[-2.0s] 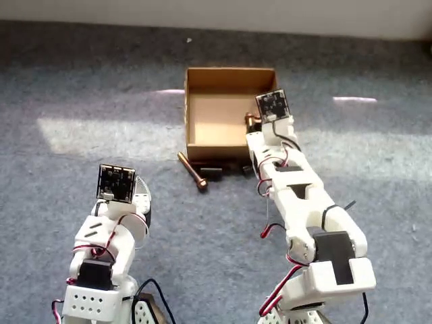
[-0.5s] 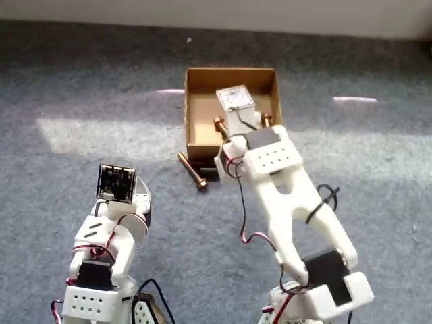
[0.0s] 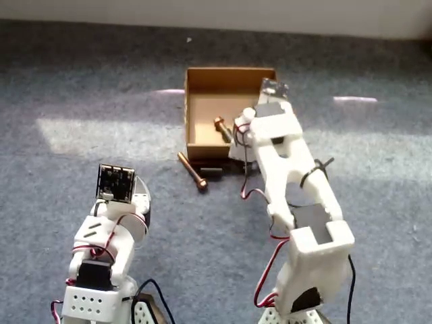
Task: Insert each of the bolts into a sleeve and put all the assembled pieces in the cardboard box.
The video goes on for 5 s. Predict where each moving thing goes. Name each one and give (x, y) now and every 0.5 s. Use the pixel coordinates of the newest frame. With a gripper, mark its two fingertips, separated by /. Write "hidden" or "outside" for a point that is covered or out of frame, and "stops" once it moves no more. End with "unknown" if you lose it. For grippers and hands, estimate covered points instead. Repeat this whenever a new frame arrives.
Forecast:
dark metal sleeve: (252, 169) hidden hidden hidden (258, 178) (261, 209) hidden hidden (293, 178) (299, 176) (300, 176)
left gripper: (131, 175)/(136, 176) (131, 175)/(136, 176) (131, 175)/(136, 176) (131, 175)/(136, 176) (131, 175)/(136, 176) (131, 175)/(136, 176) (109, 172)/(113, 174) (119, 168)/(123, 171) (135, 168)/(138, 172) (159, 169)/(160, 176) (180, 168)/(179, 179)
right gripper: (253, 169)/(259, 157) (252, 174)/(257, 157) (253, 174)/(257, 161) (254, 177)/(257, 164) (255, 185)/(259, 172) (261, 211)/(266, 202) (273, 198)/(282, 198) (277, 183)/(288, 187) (282, 175)/(296, 183) (288, 172)/(305, 180) (290, 171)/(306, 179)

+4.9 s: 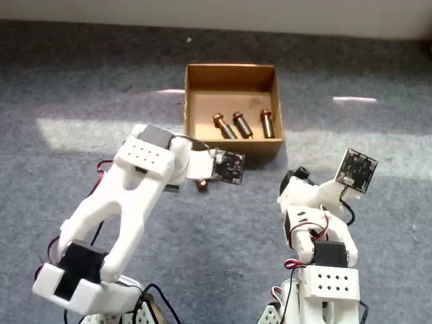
copper bolt: (193, 171) (193, 171) (193, 171) (193, 171) hidden hidden (179, 190) (178, 190) (178, 191) hidden hidden
left gripper: (177, 169)/(177, 178) (190, 166)/(188, 181) (193, 165)/(190, 183) (196, 164)/(191, 185) (193, 173)/(188, 202) (189, 179)/(185, 203) (185, 183)/(182, 199) (186, 186)/(183, 198) (189, 187)/(187, 198) (190, 165)/(192, 175) (190, 143)/(196, 150)

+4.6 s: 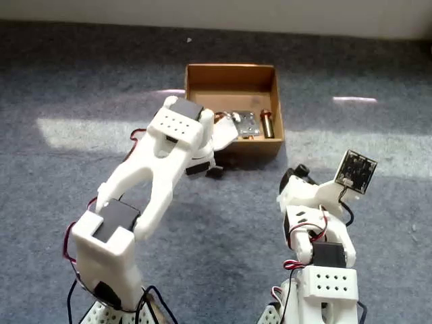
copper bolt: hidden hidden (194, 126) (186, 116) (184, 124) (185, 136) (184, 142) (185, 144) (187, 145) (196, 149) (203, 151)
dark metal sleeve: (300, 173) (293, 175) (287, 177) (264, 170) (255, 167) (245, 173) (229, 182) (218, 167) (210, 154) stops
left gripper: (190, 159)/(193, 169) (189, 139)/(197, 145) (188, 119)/(201, 121) (177, 108)/(193, 107) (173, 116)/(191, 114) (171, 129)/(190, 126) (168, 136)/(188, 132) (168, 136)/(187, 132) (170, 138)/(189, 133) (181, 141)/(200, 140) (188, 144)/(210, 147)
right gripper: (290, 169)/(307, 178) (283, 171)/(301, 178) (277, 174)/(295, 179) (254, 170)/(272, 170) (245, 168)/(263, 167) (236, 174)/(253, 171) (221, 185)/(237, 178) (209, 170)/(225, 159) (199, 157)/(215, 144) stops

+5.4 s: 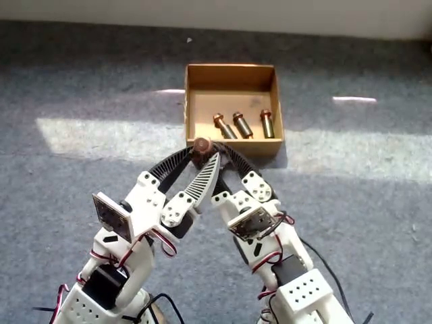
copper bolt: (208, 152) (231, 150) (241, 152) (254, 158) (269, 167) (275, 148) hidden hidden hidden (254, 122) (254, 121)
dark metal sleeve: (209, 153) (231, 151) (241, 154) (254, 160) (270, 169) (275, 151) hidden hidden hidden (254, 123) (254, 122)
left gripper: (194, 146)/(219, 153) (196, 146)/(216, 154) (159, 143)/(168, 146) (126, 154)/(130, 154) (121, 187)/(126, 188) (121, 224)/(127, 225) (121, 232)/(127, 232) stops
right gripper: (203, 157)/(218, 142) (221, 151)/(238, 139) (230, 151)/(247, 141) (243, 156)/(261, 150) (260, 168)/(277, 165) (265, 153)/(283, 150) (269, 132)/(283, 130) (265, 128)/(279, 126) (258, 127)/(273, 125) (251, 127)/(267, 124) (255, 122)/(271, 119)

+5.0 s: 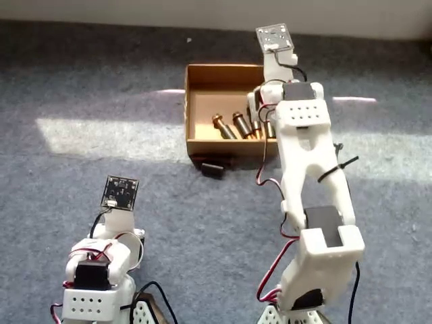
right gripper: (255, 122)/(271, 119) (271, 135)/(286, 133) (279, 164)/(292, 161) (278, 172)/(289, 170) (268, 180)/(279, 178) (239, 188)/(250, 182) (222, 185)/(233, 174) (211, 181)/(220, 167) (210, 179)/(216, 164) stops

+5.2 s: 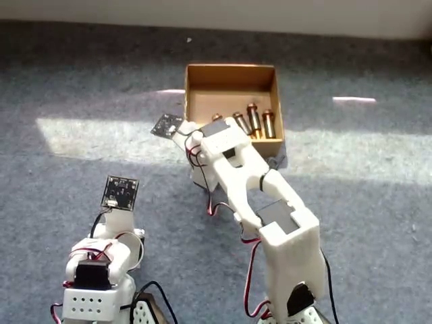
dark metal sleeve: hidden hidden hidden hidden (259, 201) (262, 199) (269, 197) (278, 194) (287, 192) (294, 190) (301, 190)
left gripper: (121, 232)/(127, 232) (121, 232)/(127, 232) (121, 232)/(127, 232) (121, 232)/(127, 232) (121, 232)/(127, 232) (121, 232)/(126, 232) (116, 221)/(121, 222) (110, 203)/(115, 206) (104, 186)/(108, 190) (132, 175)/(135, 181) (169, 166)/(171, 174)
right gripper: (209, 178)/(214, 166) (213, 178)/(219, 166) (229, 192)/(238, 182) (240, 200)/(252, 192) (252, 208)/(266, 201) (254, 206)/(272, 201) (259, 202)/(279, 199) (268, 198)/(288, 197) (276, 194)/(297, 195) (283, 193)/(304, 194) (290, 192)/(310, 194)

